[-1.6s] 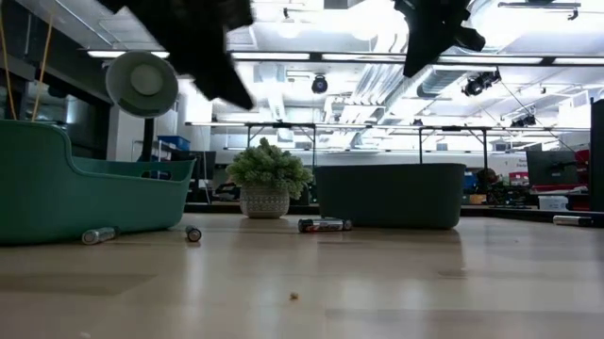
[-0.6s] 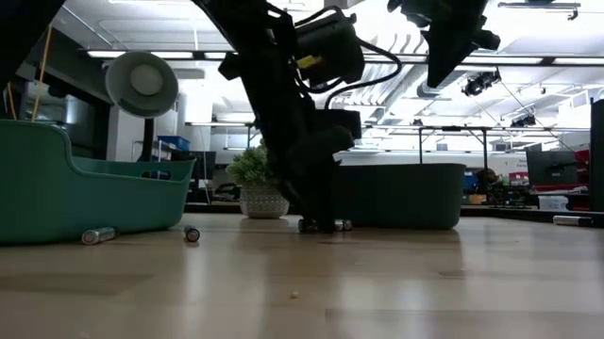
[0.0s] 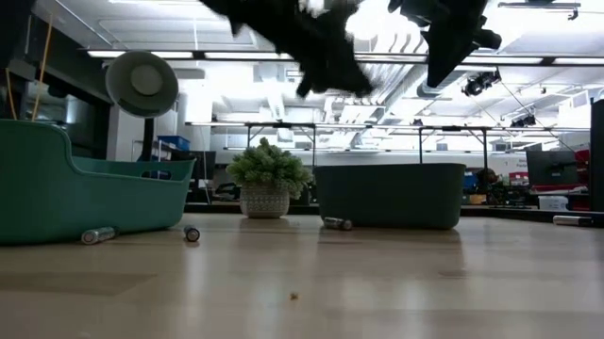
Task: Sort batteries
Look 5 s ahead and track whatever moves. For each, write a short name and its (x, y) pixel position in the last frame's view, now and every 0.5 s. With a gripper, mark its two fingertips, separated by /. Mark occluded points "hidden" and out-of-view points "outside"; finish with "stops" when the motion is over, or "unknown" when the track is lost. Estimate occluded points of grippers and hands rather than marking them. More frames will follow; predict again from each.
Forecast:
black and silver battery: (100, 235) (100, 235) (100, 235) (101, 235) (102, 235) (103, 235) (190, 175) (316, 84) hidden hidden hidden
black and silver battery: (192, 234) (192, 234) (192, 234) (192, 234) (192, 234) (192, 234) (192, 234) (192, 234) (192, 234) (192, 234) (226, 212)
teal plastic caddy: (85, 186) (83, 186) (79, 186) (63, 189) (47, 191) (38, 193) stops
robot's left gripper: (368, 92)/(372, 88) (308, 104)/(315, 87) (188, 199)/(192, 189) (140, 175)/(140, 170) (126, 170)/(86, 166) (144, 242)/(93, 250) (191, 206)/(189, 206) (351, 93)/(352, 93) (329, 84)/(330, 74) (224, 175)/(187, 179) (218, 242)/(197, 246)
robot's right gripper: (432, 87)/(432, 87) (428, 86)/(428, 86) (423, 85)/(423, 85) (420, 84)/(420, 84) (419, 84)/(419, 84) (418, 86)/(418, 86) (420, 85)/(420, 85) (425, 61)/(425, 61) (426, 61)/(426, 61) (428, 67)/(428, 67) (427, 67)/(427, 67)

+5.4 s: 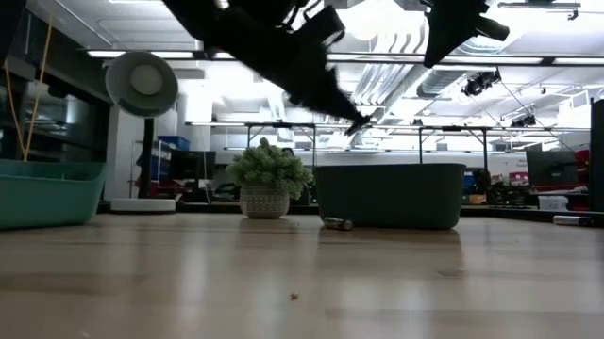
robot's left gripper: (362, 124)/(362, 124) (348, 100)/(355, 93) (256, 60)/(262, 49) (237, 77)/(244, 62) (241, 71)/(247, 56) (242, 69)/(249, 50) (227, 9)/outside (229, 30)/(235, 9) (268, 79)/(274, 58) (347, 157)/(339, 162) (351, 213)/(340, 223)
robot's right gripper: (427, 67)/(427, 67) (425, 67)/(425, 67) (515, 80)/(516, 88) outside outside outside (543, 162)/(541, 162) (404, 103)/(407, 105) (396, 109)/(406, 115) (412, 99)/(422, 105) (417, 88)/(429, 96)

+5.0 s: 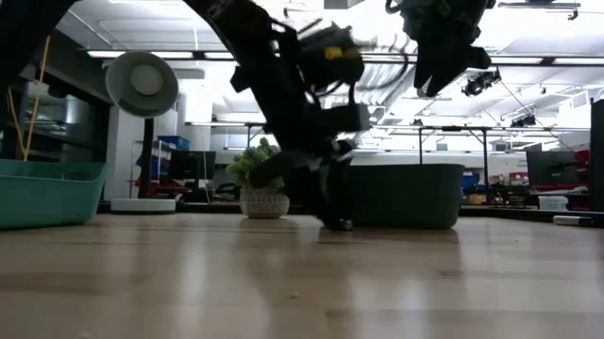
black and silver battery: (337, 223) (333, 205) (331, 158) (341, 132) hidden hidden hidden hidden hidden hidden hidden
dark green bin: (389, 196) (372, 196) (358, 196) stops
robot's left gripper: (351, 213)/(340, 223) (325, 231)/(323, 232) (329, 137)/(328, 136) (339, 142)/(342, 141) (309, 57)/(315, 43) (296, 37)/(303, 19) outside outside outside stops
robot's right gripper: (417, 88)/(429, 96) (417, 88)/(429, 96) (416, 88)/(427, 96) (440, 96)/(451, 102) outside outside (584, 225)/(587, 225) (408, 122)/(411, 124) (464, 158)/(479, 158) (512, 187)/(527, 178) (589, 219)/(600, 209)

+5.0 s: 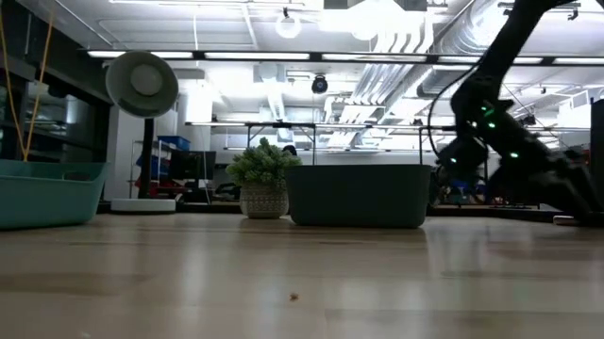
black and silver battery: (573, 220) (573, 220) (558, 220) (555, 219) (518, 199) (401, 126) hidden hidden hidden hidden hidden
robot's right gripper: (589, 219)/(600, 209) (576, 225)/(587, 214) (569, 228)/(581, 219) (564, 231)/(568, 228) (539, 204)/(540, 204) (404, 131)/(405, 132) (417, 128)/(439, 148) outside outside outside (502, 119)/(502, 119)

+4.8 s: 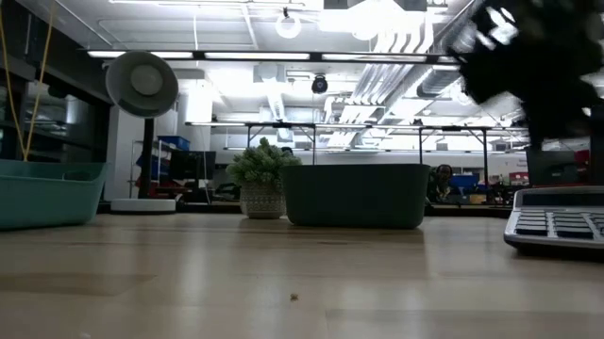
robot's right gripper: (539, 160)/(539, 160) outside outside outside outside outside outside (521, 195)/(547, 192) (499, 224)/(525, 227) (514, 233)/(526, 233) (428, 156)/(429, 156)

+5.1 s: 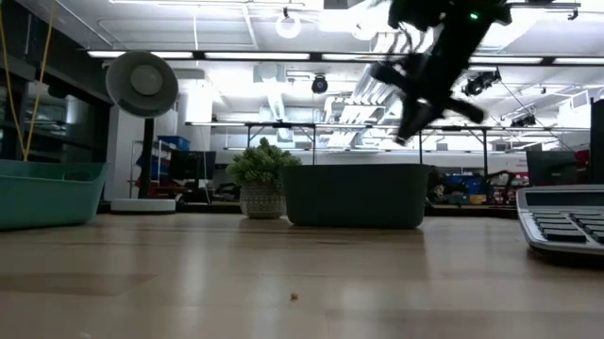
robot's left gripper: outside (232, 5)/outside (178, 34)/(176, 4) (167, 103)/(166, 86) (166, 104)/(166, 101) (166, 105)/(166, 101) (163, 92)/(163, 88) (161, 87)/(161, 83) stops
robot's right gripper: (404, 144)/(405, 145) (356, 133)/(370, 144) (367, 67)/(381, 87) (432, 40)/(446, 61) (436, 94)/(436, 96) (432, 78)/(432, 78) (468, 180)/(468, 180) (468, 95)/(468, 95) (467, 62)/(467, 62) (465, 82)/(465, 82) (465, 83)/(465, 83)

